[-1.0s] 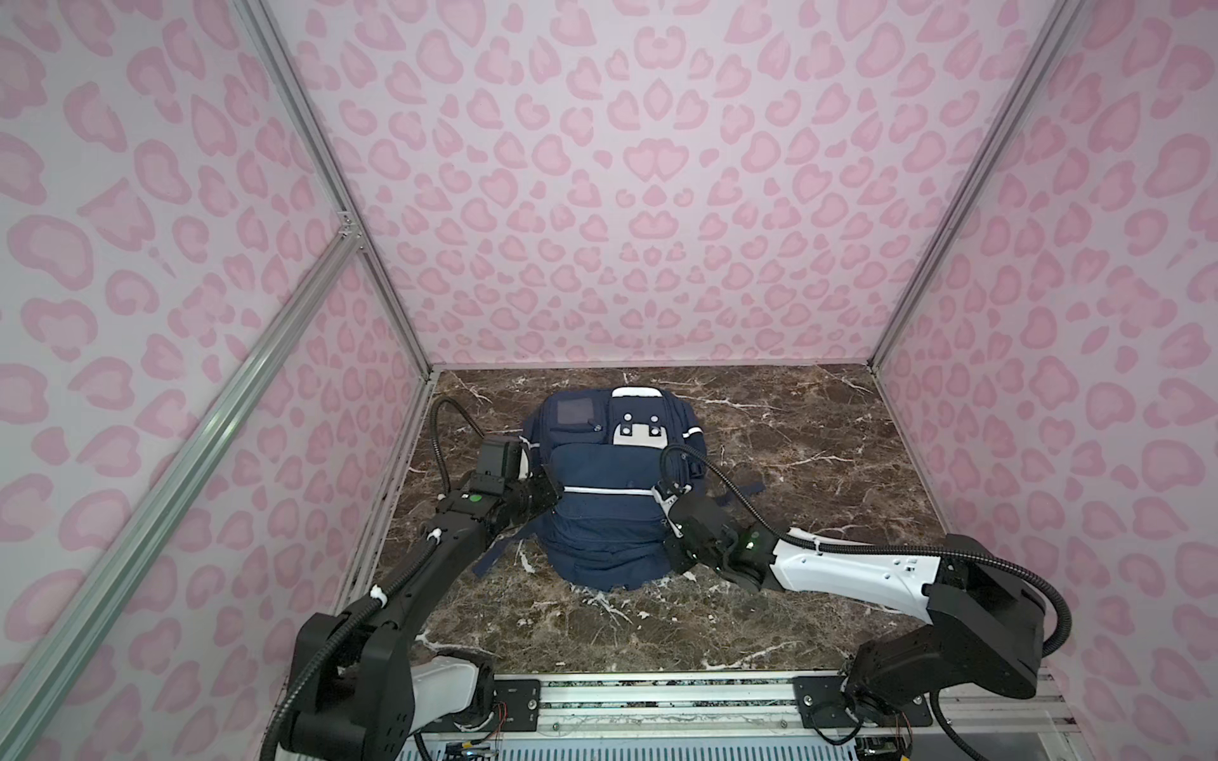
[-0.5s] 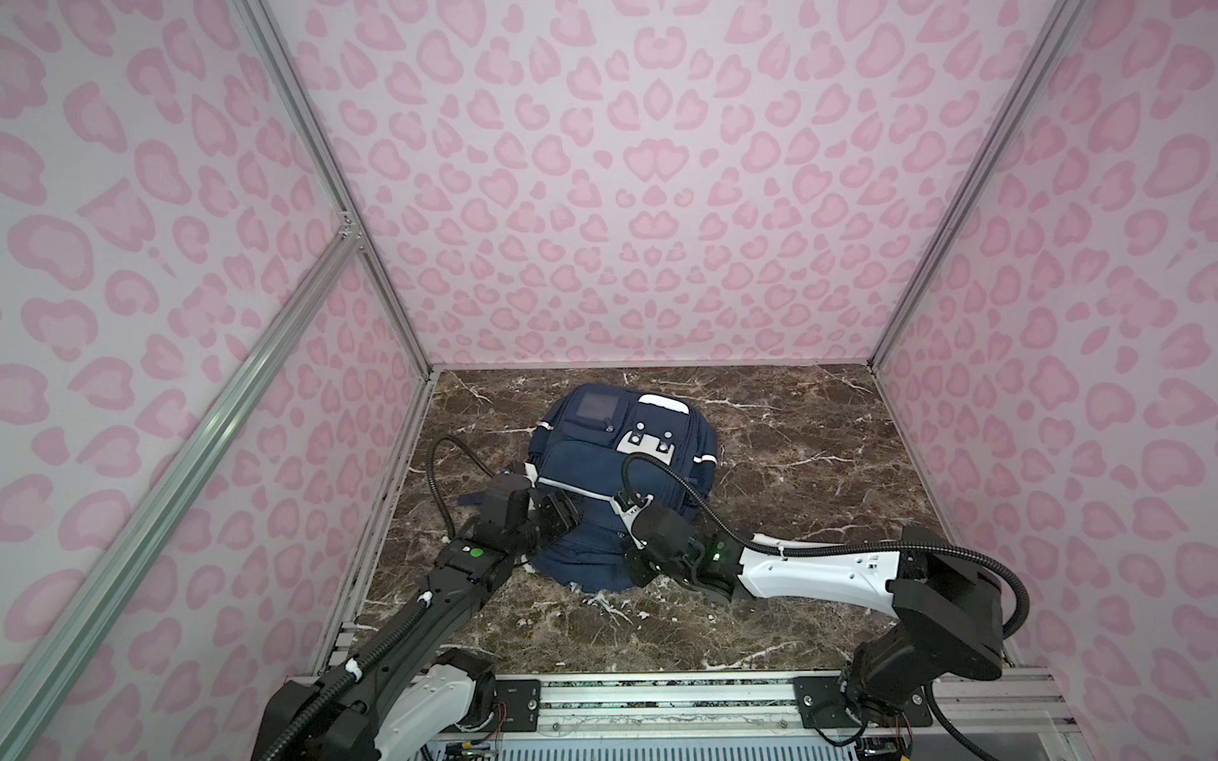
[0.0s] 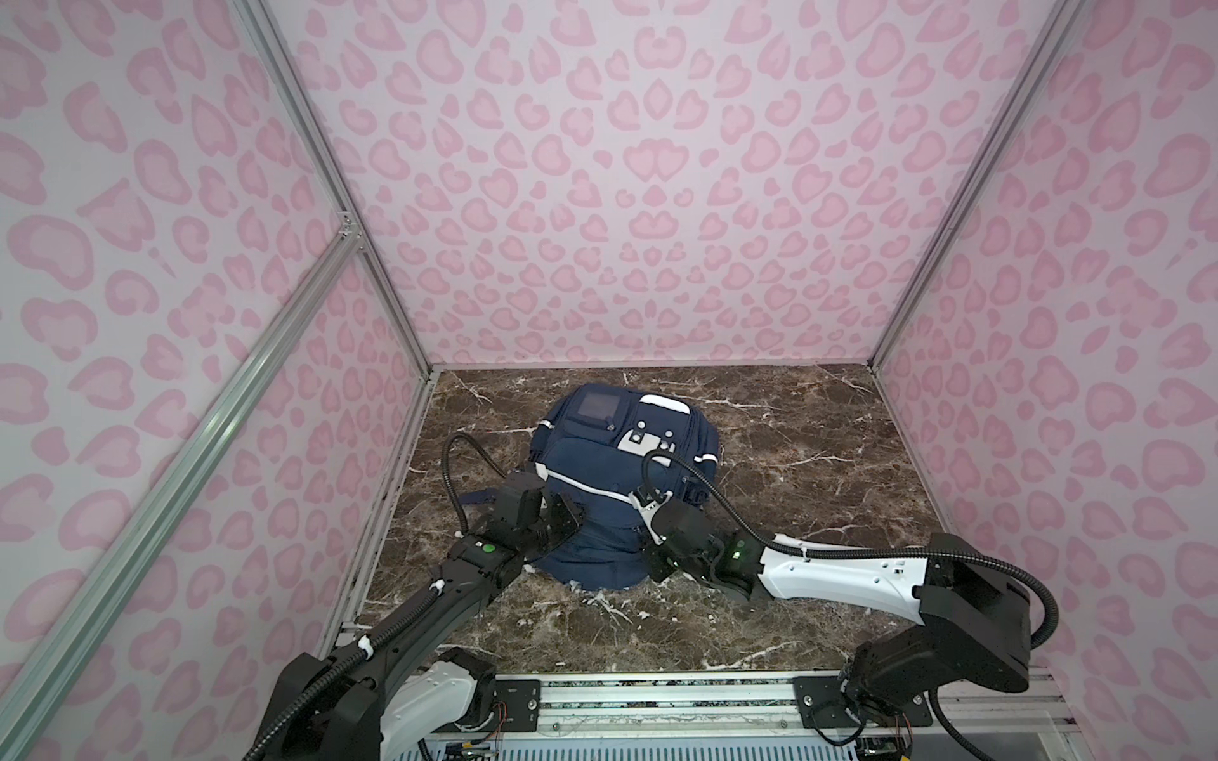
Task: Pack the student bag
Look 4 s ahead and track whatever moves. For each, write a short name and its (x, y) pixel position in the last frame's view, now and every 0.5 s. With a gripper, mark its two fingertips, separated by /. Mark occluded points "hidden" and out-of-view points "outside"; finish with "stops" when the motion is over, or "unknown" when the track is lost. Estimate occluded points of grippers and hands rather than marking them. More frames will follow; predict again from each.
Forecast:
left gripper: (579, 510)/(579, 519) (583, 509)/(584, 522) (587, 508)/(589, 525) (575, 487)/(572, 510) (510, 487)/(512, 502) (513, 479)/(514, 499) stops
right gripper: (653, 571)/(647, 561) (671, 535)/(666, 525) (689, 500)/(685, 489) (738, 491)/(733, 471) (794, 505)/(793, 487) (797, 494)/(799, 477) stops

